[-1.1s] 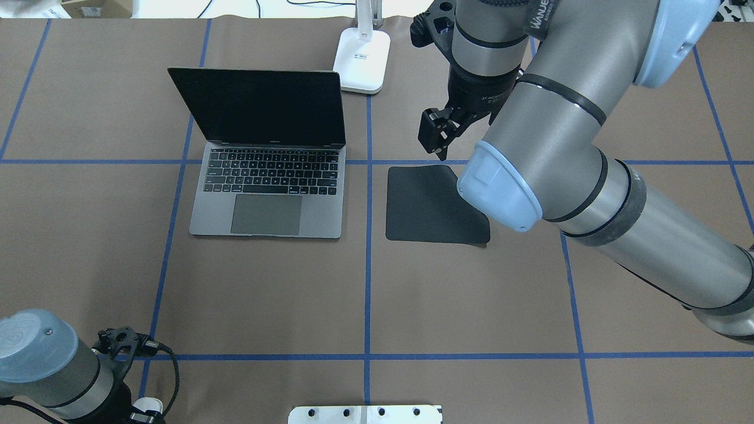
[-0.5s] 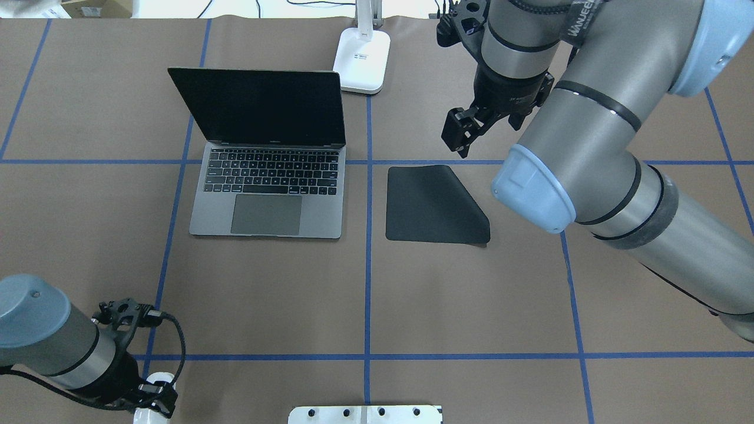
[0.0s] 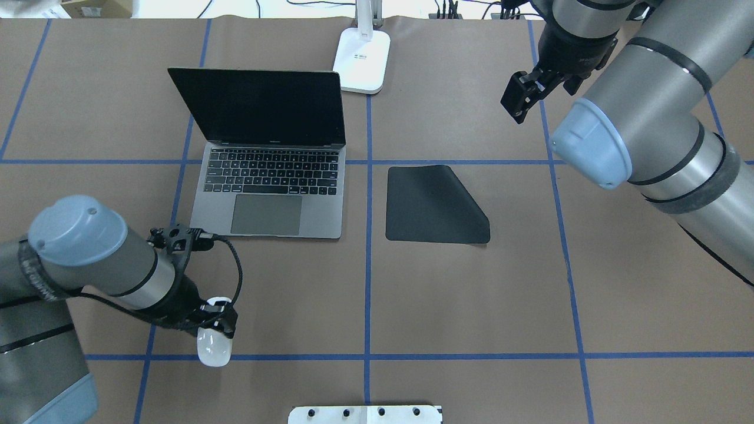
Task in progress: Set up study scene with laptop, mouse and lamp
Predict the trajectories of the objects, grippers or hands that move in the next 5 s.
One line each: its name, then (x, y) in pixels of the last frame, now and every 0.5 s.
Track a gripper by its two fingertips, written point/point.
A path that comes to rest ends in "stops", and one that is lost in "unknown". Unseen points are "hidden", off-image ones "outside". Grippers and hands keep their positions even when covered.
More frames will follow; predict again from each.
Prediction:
white computer mouse: (214, 332) (264, 273) (310, 234) (370, 204) (409, 181) (420, 183) (423, 193) (425, 200) stops
robot's left gripper: (200, 333)/(230, 334) (249, 271)/(279, 271) (297, 233)/(326, 233) (358, 202)/(388, 201) (398, 175)/(428, 174) (410, 180)/(439, 179) (409, 192)/(439, 192) (393, 188)/(438, 188) (321, 170)/(367, 176) (204, 140)/(249, 152) (45, 106)/(87, 121)
robot's right gripper: (517, 119)/(565, 93) (532, 116)/(579, 89) (546, 108)/(591, 82) (573, 98)/(619, 74) (583, 99)/(629, 76) (587, 101)/(634, 78) (588, 100)/(635, 78) (600, 96)/(648, 75) (668, 98)/(720, 85) (731, 124)/outside outside

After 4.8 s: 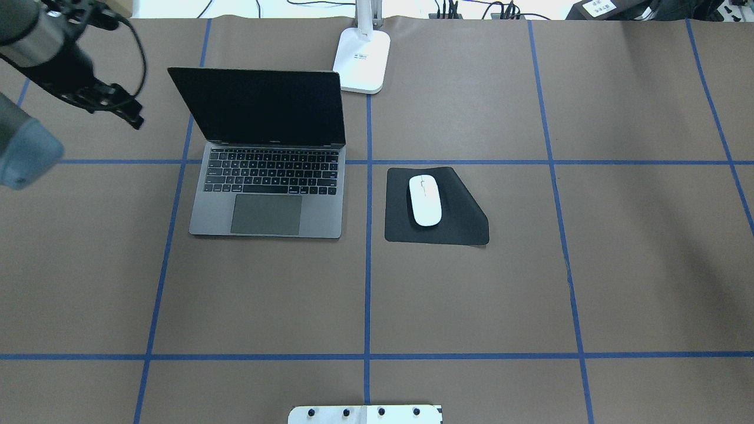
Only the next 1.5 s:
robot's left gripper: (95, 111)/(138, 126) outside outside outside

